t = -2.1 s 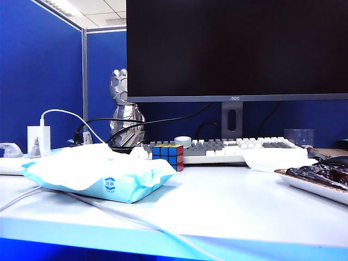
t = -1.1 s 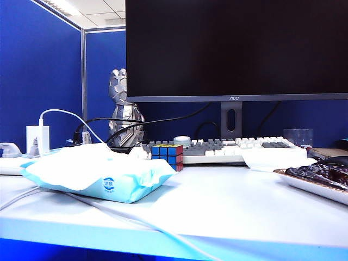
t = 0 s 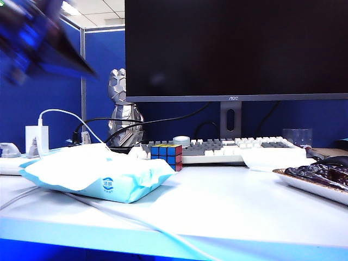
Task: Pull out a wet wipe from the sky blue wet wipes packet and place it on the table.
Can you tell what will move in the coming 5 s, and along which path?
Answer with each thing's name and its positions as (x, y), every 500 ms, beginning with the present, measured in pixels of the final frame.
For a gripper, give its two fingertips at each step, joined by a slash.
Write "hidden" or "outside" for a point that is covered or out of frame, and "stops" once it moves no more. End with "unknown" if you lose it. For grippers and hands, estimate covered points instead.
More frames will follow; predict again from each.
white wet wipe: (99, 156) (99, 156) (99, 156) (99, 156) (99, 156) (103, 148) (138, 118) (219, 71) (240, 138) (251, 171) (269, 191)
robot's left gripper: (99, 80)/(100, 79) (99, 118)/(109, 108) (98, 129)/(128, 109) (100, 142)/(133, 136) (92, 154)/(124, 153) (109, 158)/(112, 158) (146, 74)/(148, 73) (216, 28)/(217, 27) (242, 102)/(244, 101) (235, 111)/(261, 98) outside

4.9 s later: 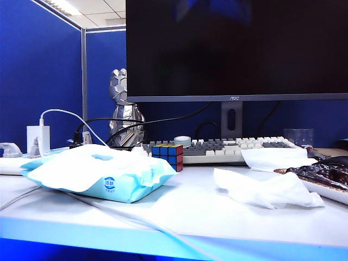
robot's left gripper: (257, 11)/(258, 9) outside outside outside outside outside outside outside outside stops

